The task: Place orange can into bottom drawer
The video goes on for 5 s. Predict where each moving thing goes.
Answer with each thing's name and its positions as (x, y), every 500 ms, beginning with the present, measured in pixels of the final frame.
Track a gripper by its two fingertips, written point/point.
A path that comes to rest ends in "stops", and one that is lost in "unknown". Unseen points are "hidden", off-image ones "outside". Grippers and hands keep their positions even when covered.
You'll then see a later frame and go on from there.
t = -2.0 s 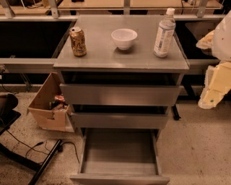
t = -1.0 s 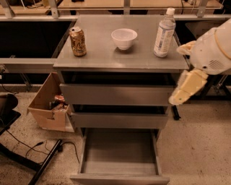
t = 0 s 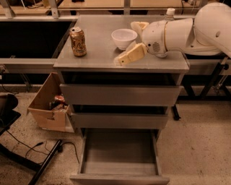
orange can: (78, 42) (78, 42) (78, 42) (78, 42) (78, 42) (78, 42) (78, 42) (80, 39) (82, 37) (97, 50) (112, 63)
robot gripper: (115, 62)/(131, 24) (108, 59)/(126, 23) (89, 49)/(109, 17) (74, 42)/(95, 15) (67, 40)/(90, 17) (65, 40)/(85, 21) (67, 38)/(77, 27) (69, 35)/(79, 25) (71, 32)/(81, 22) (86, 46)/(97, 35) (102, 61)/(112, 47)

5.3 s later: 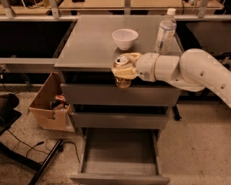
orange can: (122, 72) (124, 92) (125, 99) (128, 118) (129, 129) (128, 137) (126, 141) (126, 143) (124, 145) stops
robot gripper: (112, 70)/(123, 55) (115, 91)/(125, 77) (116, 98)/(127, 85) (120, 117)/(129, 104) (121, 129)/(129, 116) (121, 137)/(129, 125) (119, 141)/(127, 129) (120, 144)/(126, 133) (118, 146)/(124, 135) (116, 147)/(122, 137) (117, 146)/(122, 136)

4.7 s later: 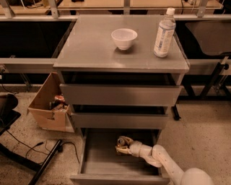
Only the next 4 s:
orange can: (121, 146) (122, 145) (122, 145) (120, 143) (115, 137) stops
robot gripper: (115, 147)/(121, 137) (117, 146)/(122, 136) (117, 146)/(122, 136) (117, 149)/(123, 135) (117, 156)/(128, 131) (126, 161)/(134, 134) (138, 171)/(143, 138) (152, 177)/(154, 141) (166, 184)/(165, 143)

